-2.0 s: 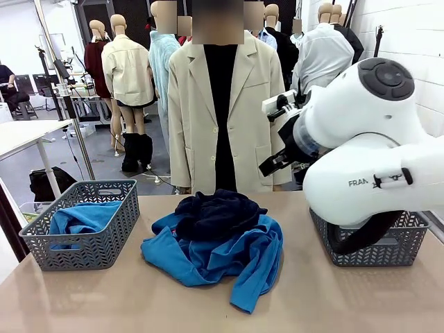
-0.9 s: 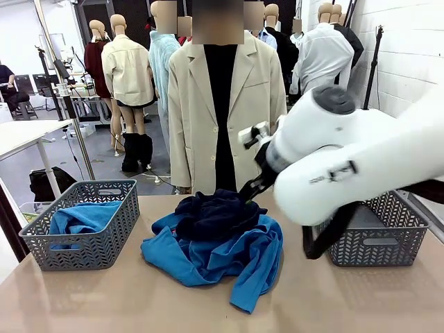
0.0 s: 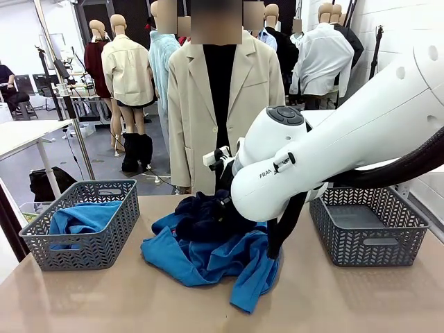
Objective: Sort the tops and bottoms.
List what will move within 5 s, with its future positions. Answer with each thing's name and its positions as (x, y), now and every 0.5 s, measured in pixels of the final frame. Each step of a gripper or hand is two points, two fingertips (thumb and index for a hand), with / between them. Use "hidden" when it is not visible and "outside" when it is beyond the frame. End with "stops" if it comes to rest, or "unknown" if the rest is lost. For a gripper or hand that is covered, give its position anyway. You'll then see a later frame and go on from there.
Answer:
navy shorts: (219, 217) (219, 217) (218, 215) (220, 191) (214, 143) (207, 95) (205, 93) (204, 93) (206, 93) (210, 92) (221, 84)
hand on the right: (274, 196)/(277, 203) (274, 196)/(277, 203) (274, 196)/(277, 203) (274, 196)/(277, 203) (273, 196)/(277, 203) (273, 196)/(277, 203) (273, 196)/(277, 203) (286, 184)/(293, 192) (314, 157)/(324, 166) (338, 135)/(350, 145) (340, 136)/(352, 146)
robot's right gripper: (238, 205)/(216, 220) (231, 212)/(220, 220) (223, 210)/(221, 211) (230, 179)/(228, 180) (217, 69)/(214, 71) (215, 20)/(212, 22) stops

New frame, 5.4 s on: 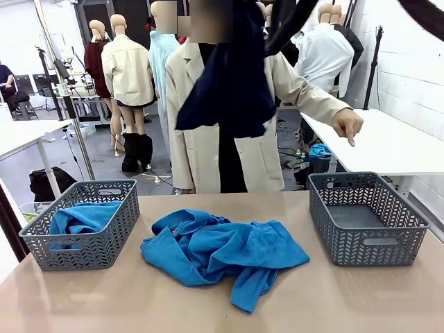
navy shorts: (230, 78) (328, 92) (369, 141) (377, 185) (374, 204) (375, 207) (376, 210) stops
hand on the right: (342, 136)/(354, 146) (343, 132)/(355, 141) (341, 128)/(353, 136) (339, 125)/(351, 132) (337, 124)/(349, 132) (334, 125)/(346, 133) (334, 126)/(347, 133) (335, 126)/(347, 133) (332, 132)/(344, 141) (292, 178)/(299, 186) (274, 193)/(279, 200)
robot's right gripper: outside/(253, 0) (351, 8)/(347, 11) (399, 59)/(395, 61) (389, 138)/(385, 139) (376, 172)/(372, 172) (393, 168)/(385, 169) (412, 158)/(381, 161) (425, 120)/(378, 124) (426, 130)/(379, 134) outside outside

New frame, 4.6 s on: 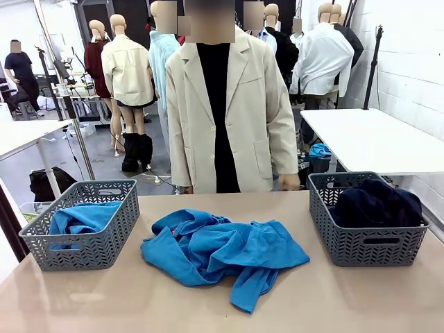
hand on the right: (282, 189)/(289, 197) (272, 194)/(276, 201) stops
robot's left gripper: outside outside (58, 124)/(37, 119) (77, 130)/(58, 125) (117, 170)/(103, 163) (157, 202)/(149, 190) (166, 212)/(160, 198) (171, 215)/(166, 201) (179, 219)/(178, 203) (181, 227)/(180, 212) (181, 226)/(181, 218)

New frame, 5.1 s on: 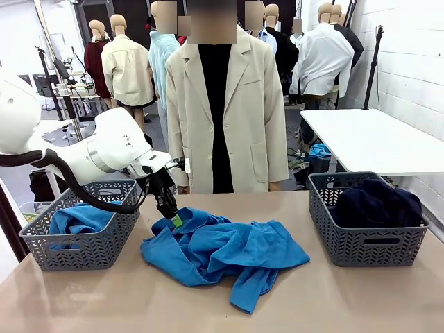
blue top with red label: (190, 239) (189, 239) (187, 232) (172, 197) (171, 151) (192, 115) (196, 110) (193, 110) (194, 111) (193, 109) (191, 103)
hand on the right: (270, 194)/(273, 201) (271, 194)/(274, 201) (271, 194)/(275, 201) (271, 194)/(274, 201) (270, 194)/(273, 201) (268, 194)/(272, 201) (267, 195)/(270, 202) (263, 193)/(267, 200) (257, 190)/(261, 196) stops
hand on the left: (188, 198)/(184, 205) (188, 198)/(184, 205) (189, 198)/(185, 205) outside outside outside outside (113, 151)/(105, 158) (90, 147)/(80, 154) (94, 144)/(85, 152) (103, 137)/(95, 146)
robot's left gripper: (181, 226)/(181, 219) (179, 223)/(179, 223) (177, 212)/(177, 211) (159, 144)/(159, 143) (163, 50)/(163, 49) outside outside outside outside outside outside

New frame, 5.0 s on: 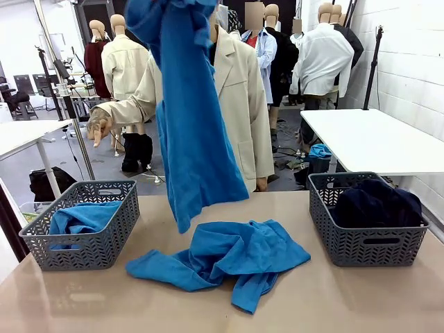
blue top with red label: (191, 103) (121, 67) (54, 90) (58, 130) (58, 143) (63, 165) (71, 195) (73, 207) stops
hand on the right: (257, 190)/(262, 196) (258, 191)/(262, 197) (261, 191)/(265, 198) (263, 192)/(267, 199) (266, 193)/(269, 200) stops
hand on the left: (103, 137)/(95, 146) outside (110, 133)/(102, 142) (112, 134)/(104, 144) (114, 135)/(107, 145) (115, 135)/(108, 146) (116, 136)/(109, 146) (115, 136)/(108, 147) (114, 137)/(107, 148) (113, 137)/(105, 148) (121, 147)/(115, 159)
robot's left gripper: outside outside outside (29, 60)/(28, 60) (28, 58)/(27, 57) (45, 102)/(44, 102) (67, 168)/(66, 167) (78, 199)/(77, 199) (77, 199)/(72, 197) (74, 154)/(59, 146) (72, 149)/(52, 139)

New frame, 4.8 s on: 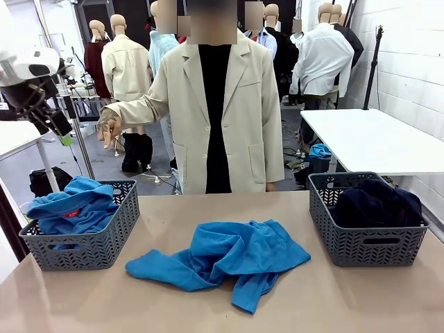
hand on the left: (113, 137)/(105, 148) (133, 160)/(130, 175) (166, 183)/(162, 193) (186, 197)/(181, 204) stops
robot's left gripper: (68, 144)/(47, 133) (74, 151)/(54, 140) (23, 131)/outside outside outside stops
robot's right gripper: outside outside outside outside (404, 158)/(360, 154) (336, 193)/(297, 194) (339, 190)/(300, 191) (291, 190)/(259, 202) (260, 229)/(236, 244) (253, 243)/(230, 259) (250, 239)/(228, 255)

